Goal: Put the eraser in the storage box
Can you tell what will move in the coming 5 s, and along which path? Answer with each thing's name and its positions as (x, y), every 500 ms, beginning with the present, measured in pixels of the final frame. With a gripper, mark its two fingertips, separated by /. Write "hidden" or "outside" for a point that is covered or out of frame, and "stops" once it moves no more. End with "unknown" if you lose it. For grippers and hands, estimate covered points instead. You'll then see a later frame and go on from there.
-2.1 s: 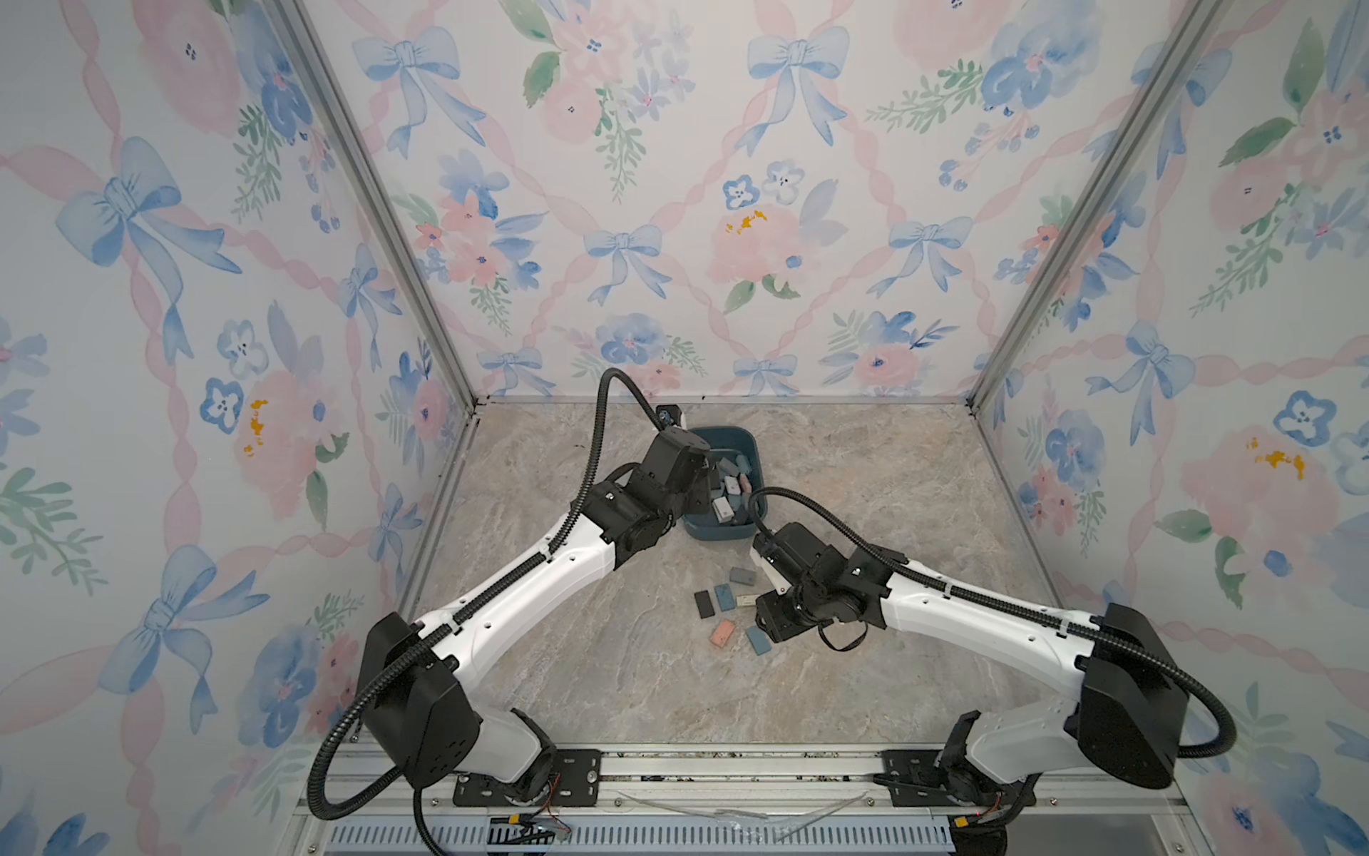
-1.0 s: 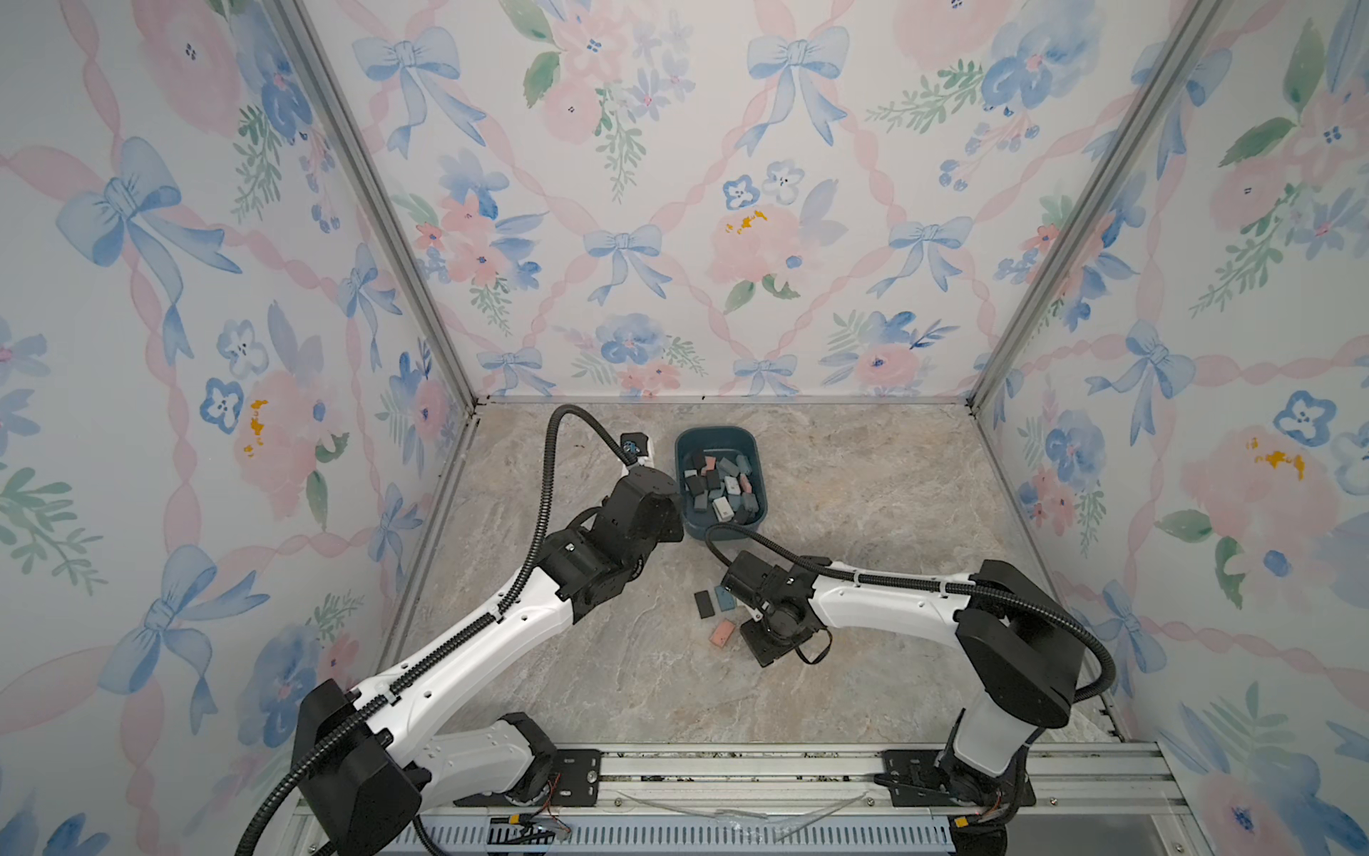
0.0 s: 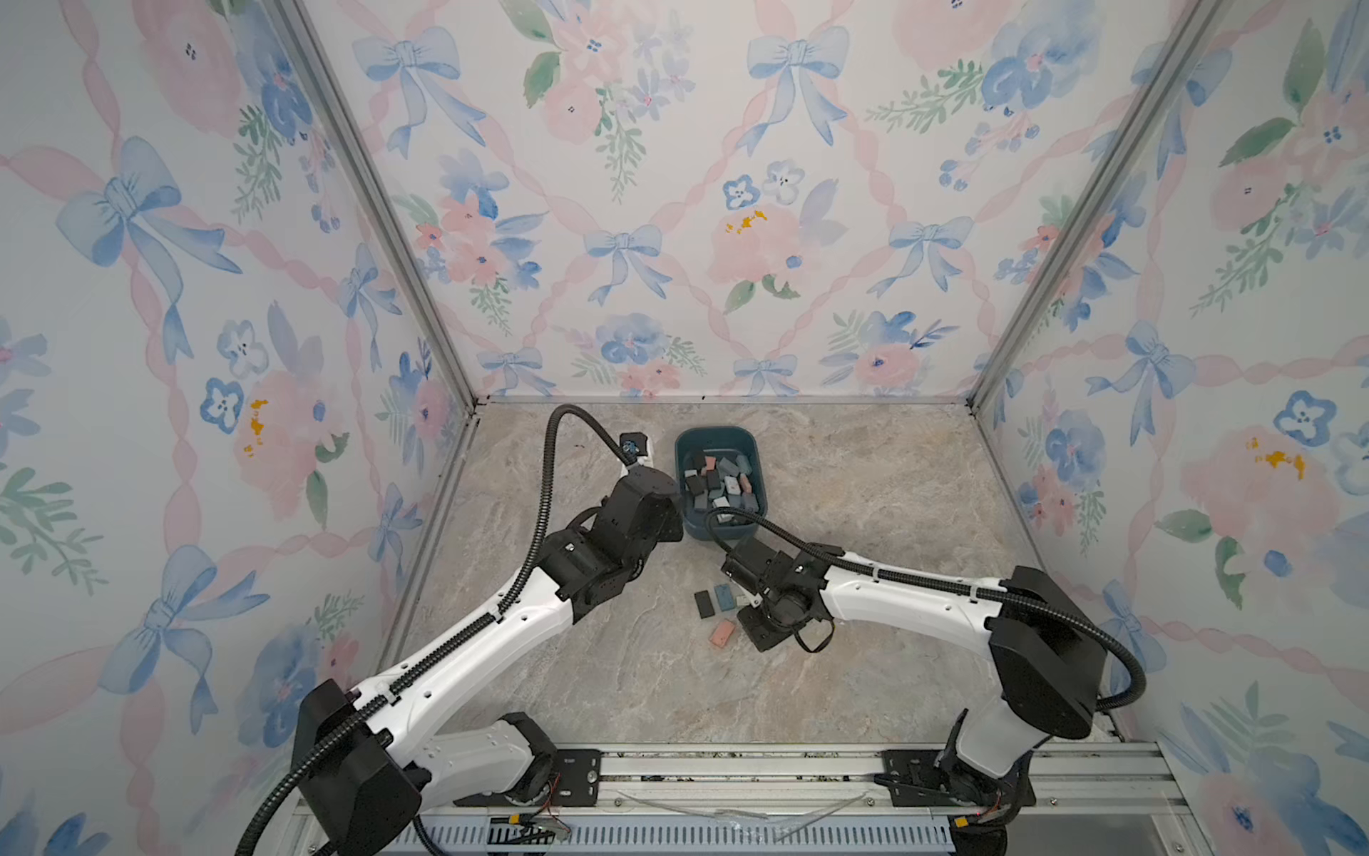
robot's left gripper: (648, 493)/(670, 492) (641, 505)/(663, 504) (637, 511)/(657, 510) (630, 517)/(651, 516) (630, 517)/(651, 515) (631, 517)/(651, 515) (639, 531)/(663, 529) (687, 574)/(715, 573) (691, 596)/(715, 593) stops
robot's right gripper: (758, 632)/(768, 625) (736, 531)/(748, 526) (697, 484)/(708, 480) (699, 475)/(710, 472) (693, 472)/(705, 470) (686, 471)/(706, 469) (710, 455)/(730, 452) (757, 462)/(780, 459) (777, 465)/(801, 463) stops

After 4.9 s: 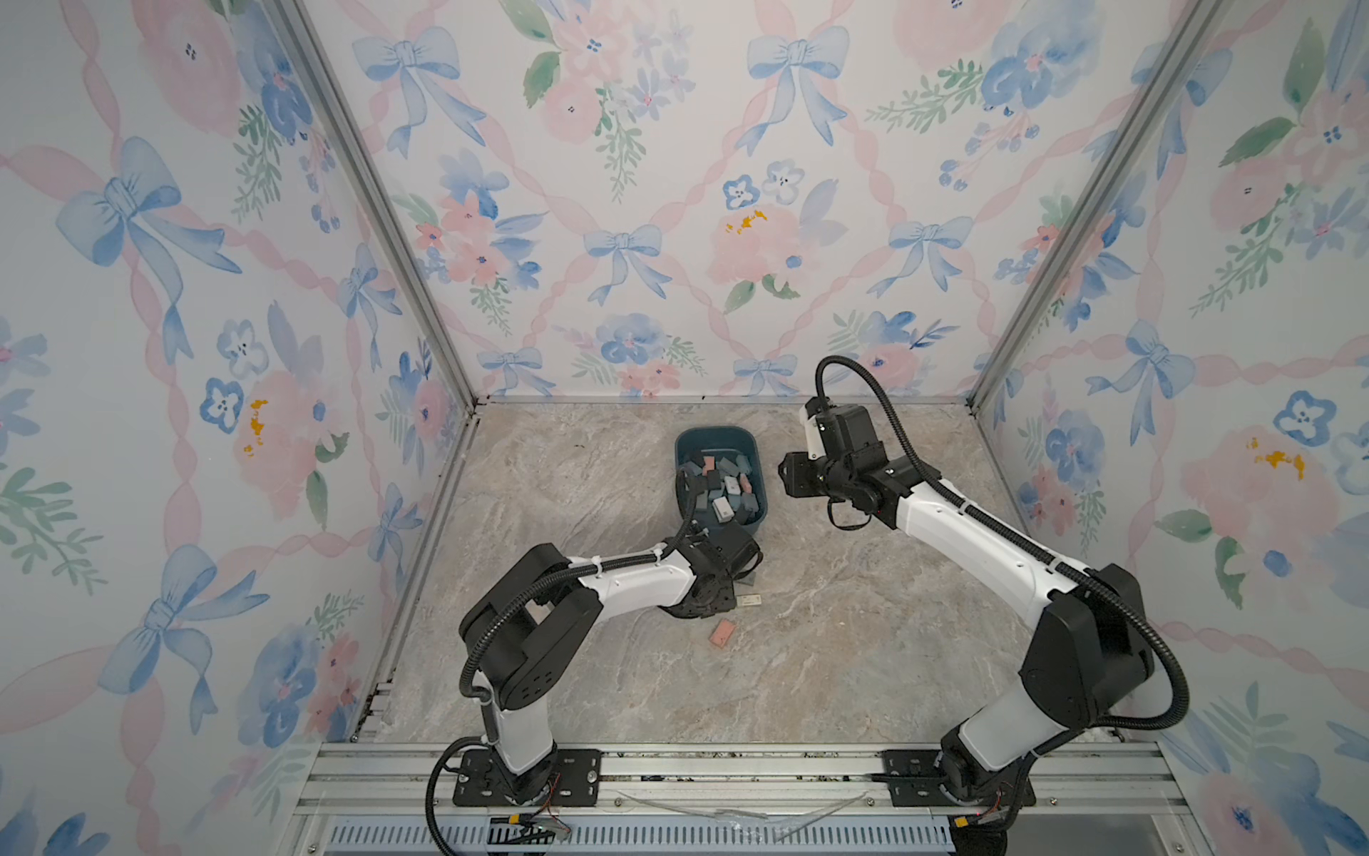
robot's left gripper: (695, 602)/(716, 599) (688, 606)/(704, 605) (692, 605)/(702, 605) (697, 591)/(706, 591) (705, 504)/(716, 503) (726, 462)/(735, 461) (730, 456)/(738, 455) (726, 456)/(744, 454) (729, 434)/(747, 432) (699, 451)/(720, 450) (650, 476)/(672, 473)
robot's right gripper: (780, 469)/(804, 468) (781, 471)/(804, 470) (781, 472)/(804, 471) (784, 471)/(807, 470) (794, 473)/(817, 473) (814, 474)/(837, 475) (823, 478)/(846, 480) (824, 480)/(848, 482) (797, 521)/(823, 518) (757, 585)/(783, 569) (751, 597)/(777, 578)

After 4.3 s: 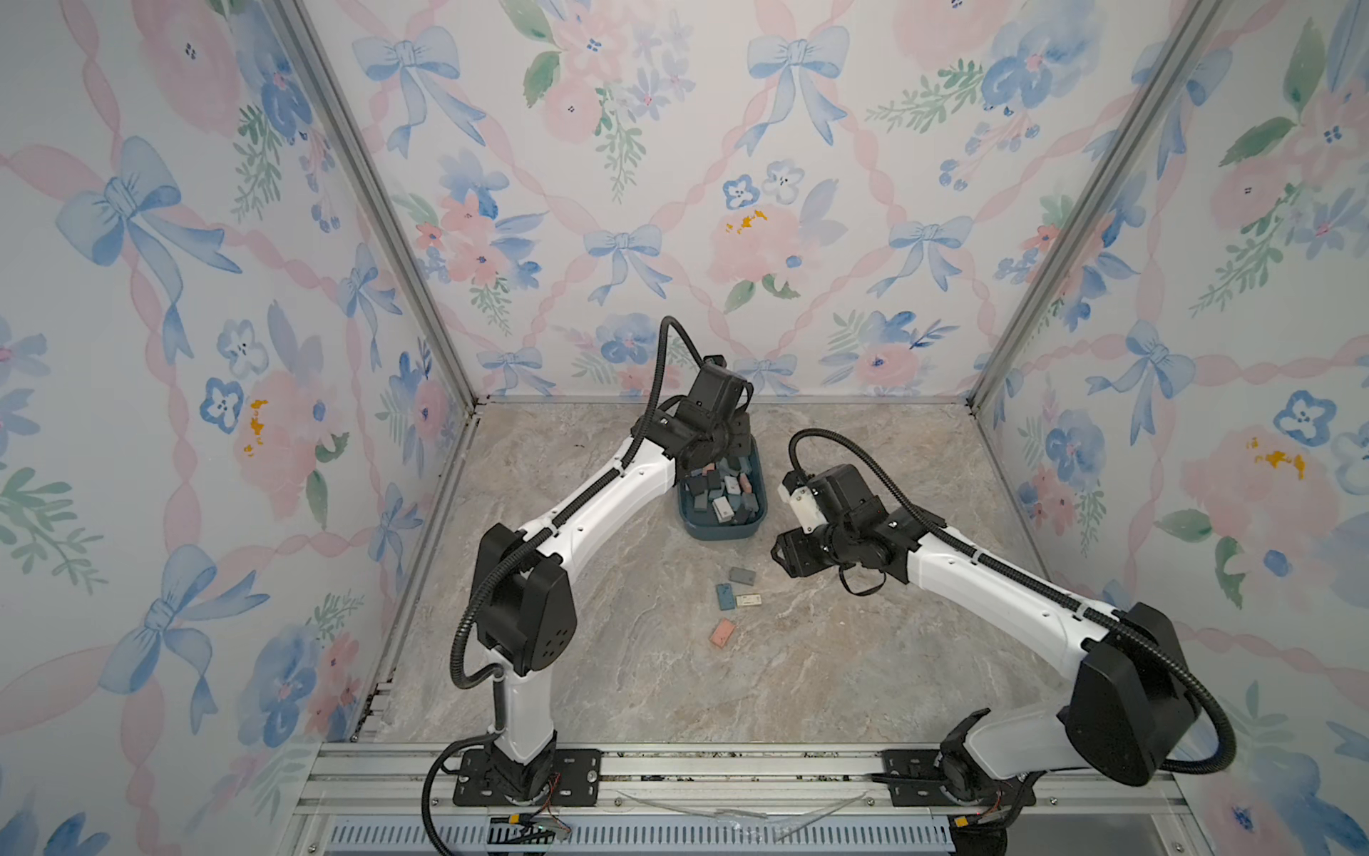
robot's left gripper: (722, 431)/(742, 430) (664, 466)/(687, 464) (635, 482)/(659, 478) (632, 485)/(655, 481) (631, 486)/(654, 482) (630, 486)/(654, 481) (629, 489)/(653, 485) (626, 494)/(650, 490) stops
robot's right gripper: (772, 556)/(799, 546) (753, 600)/(779, 582) (743, 591)/(769, 573) (739, 590)/(763, 573) (737, 584)/(759, 569) (741, 578)/(752, 570) (742, 576)/(751, 570) (732, 533)/(741, 527) (712, 488)/(722, 484) (701, 483)/(712, 480) (699, 487)/(716, 482)

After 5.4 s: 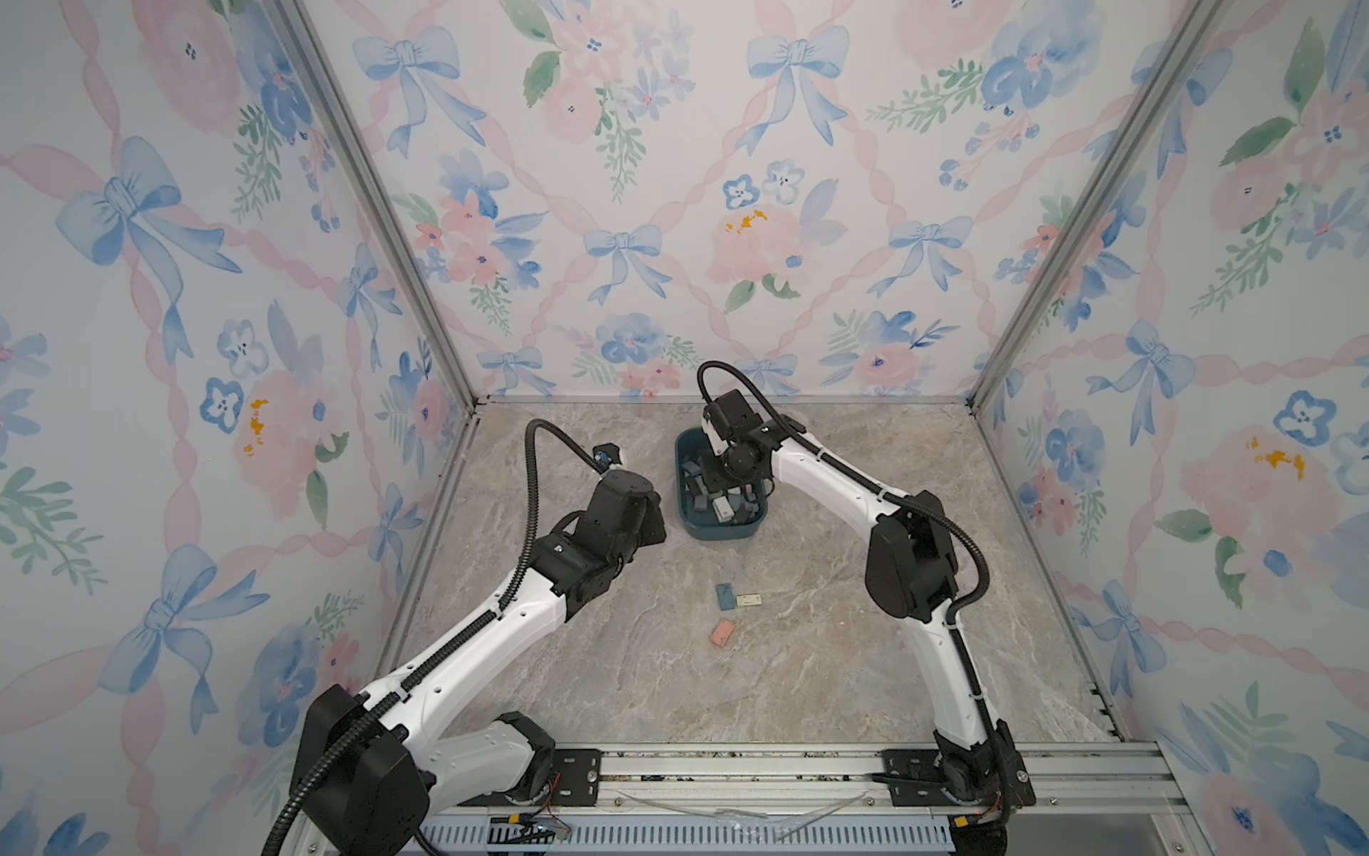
robot's left gripper: (631, 508)/(656, 502) (683, 550)/(715, 548) (707, 587)/(744, 586) (708, 593)/(739, 590) (707, 596)/(732, 592) (705, 597)/(723, 596) (704, 599)/(721, 598) (708, 598)/(718, 598) (718, 565)/(728, 564) (722, 481)/(732, 480) (736, 498)/(745, 498)
robot's right gripper: (705, 480)/(727, 474) (752, 467)/(779, 462) (792, 480)/(820, 478) (807, 487)/(834, 486) stops

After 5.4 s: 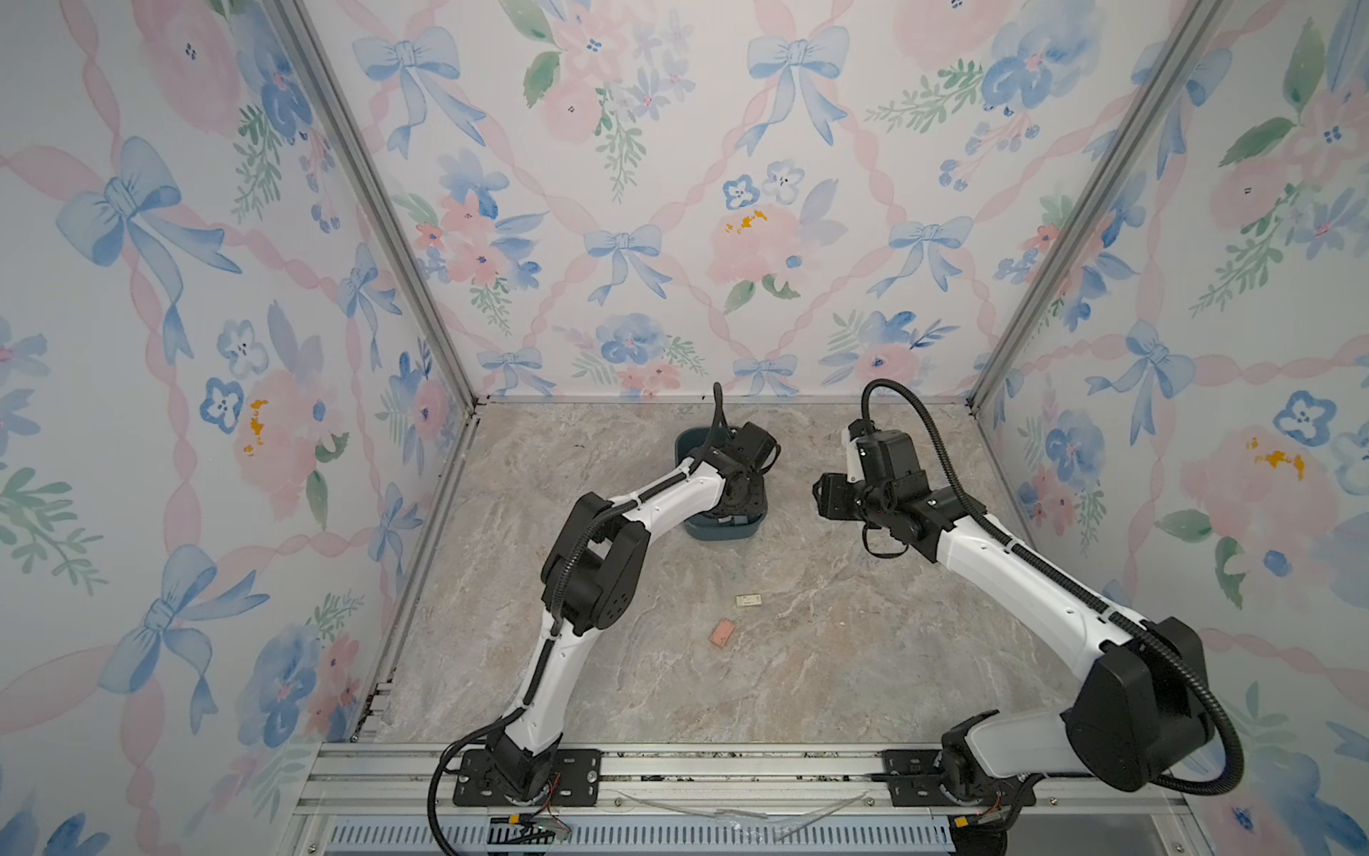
robot's left gripper: (732, 504)/(751, 504) (729, 478)/(754, 478) (677, 468)/(703, 467) (635, 506)/(662, 503) (632, 518)/(658, 514) stops
robot's right gripper: (815, 489)/(842, 490) (816, 491)/(845, 492) (764, 544)/(798, 538) (740, 609)/(779, 596) (738, 617)/(776, 604) (731, 610)/(765, 598) (730, 605)/(760, 597) (735, 601)/(757, 595) (737, 600)/(758, 595) (731, 552)/(752, 547) (712, 475)/(733, 472)

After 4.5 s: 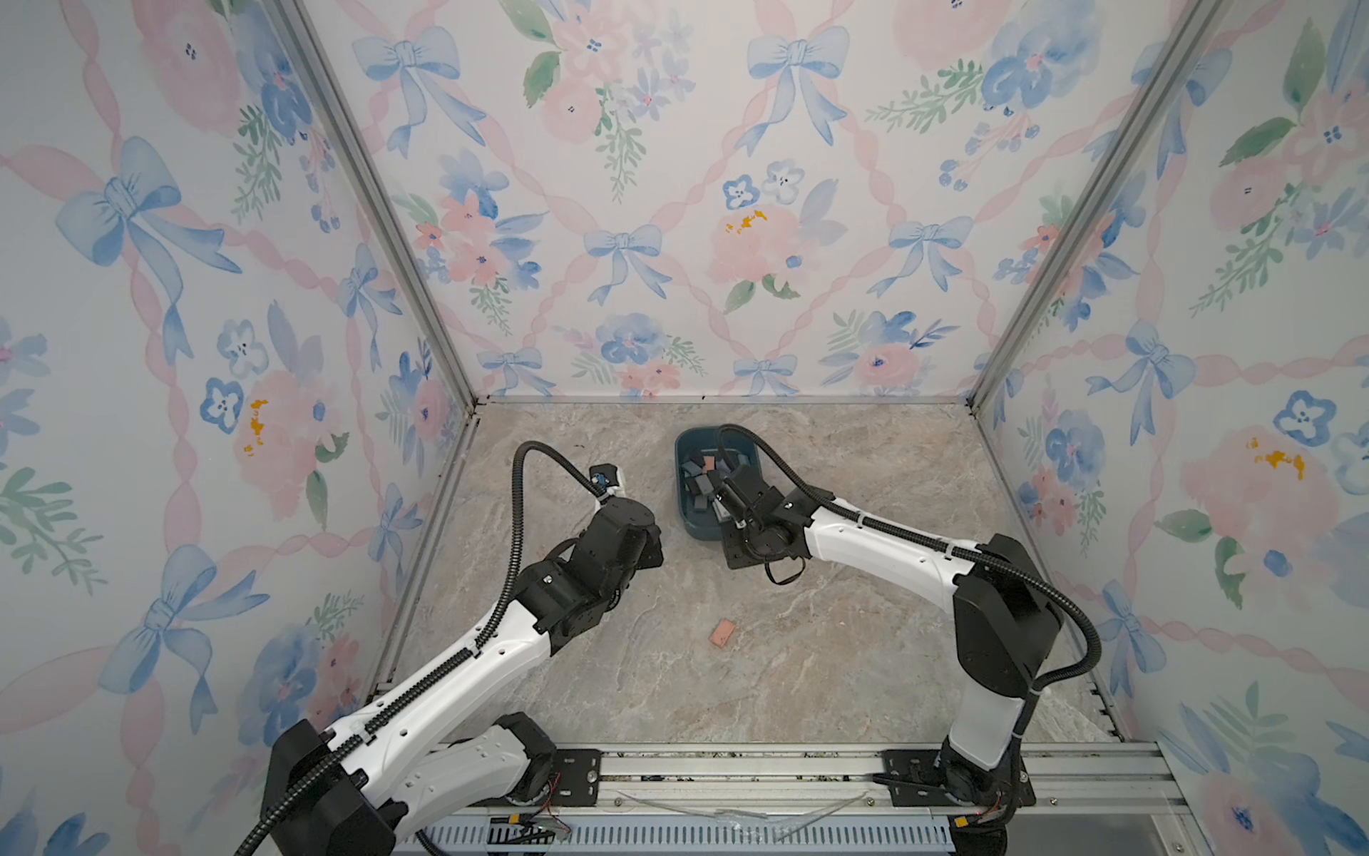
robot's left gripper: (626, 523)/(652, 519) (623, 523)/(649, 518) (626, 526)/(652, 522) (627, 525)/(652, 521) (624, 522)/(650, 517) (629, 533)/(654, 530) (666, 566)/(691, 570) (685, 608)/(714, 619) (709, 620)/(736, 637) (711, 627)/(736, 643) (722, 631)/(731, 638)
robot's right gripper: (731, 552)/(752, 547) (712, 475)/(733, 472) (704, 449)/(723, 448) (707, 448)/(726, 448) (704, 449)/(728, 450) (712, 444)/(737, 444) (740, 443)/(767, 443) (774, 471)/(802, 471) (796, 483)/(825, 484) (804, 490)/(833, 491) (805, 489)/(834, 491)

